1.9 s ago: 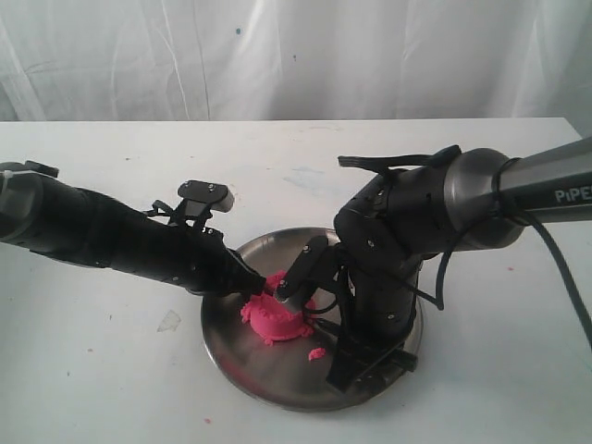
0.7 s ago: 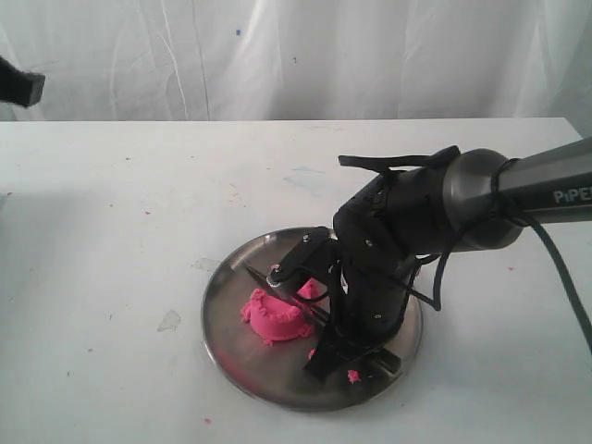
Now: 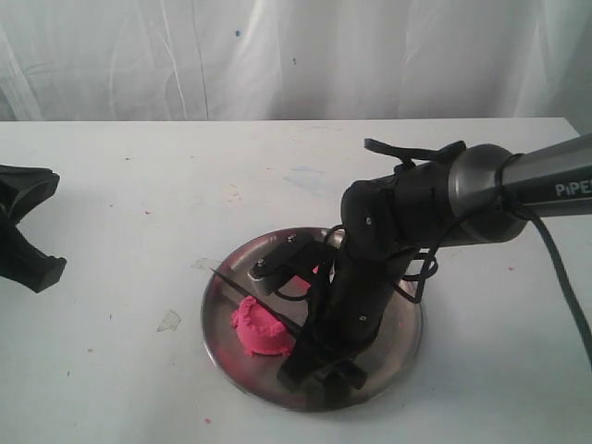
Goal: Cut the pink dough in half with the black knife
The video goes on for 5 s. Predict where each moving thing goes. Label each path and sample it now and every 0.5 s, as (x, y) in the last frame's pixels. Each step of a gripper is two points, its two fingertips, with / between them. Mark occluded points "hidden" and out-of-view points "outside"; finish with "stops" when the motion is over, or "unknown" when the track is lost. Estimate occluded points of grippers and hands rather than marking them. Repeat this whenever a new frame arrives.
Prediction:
black knife: (288, 324) (281, 312) (305, 296) (336, 279) (355, 271) (354, 276) (353, 280) stops
robot's left gripper: (44, 179)/(48, 181) (44, 179)/(48, 181) (56, 179)/(61, 182) stops
robot's right gripper: (316, 374)/(327, 363) (308, 372)/(319, 361) (397, 258)/(408, 248) (372, 294)/(384, 287) (371, 323)/(382, 316) (369, 328)/(384, 319) (357, 331)/(391, 311) (366, 291)/(398, 267) (450, 201)/(480, 194) outside outside

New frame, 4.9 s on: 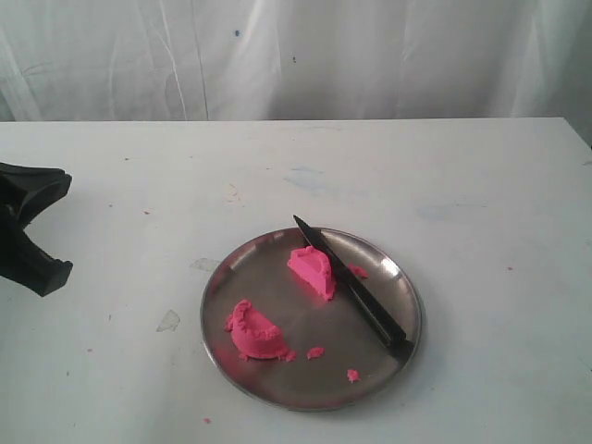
robot's left gripper: (57, 179)/(61, 182) (57, 179)/(61, 182) (57, 179)/(61, 181) (57, 180)/(61, 182) (37, 159)/(41, 161) outside outside outside outside outside outside

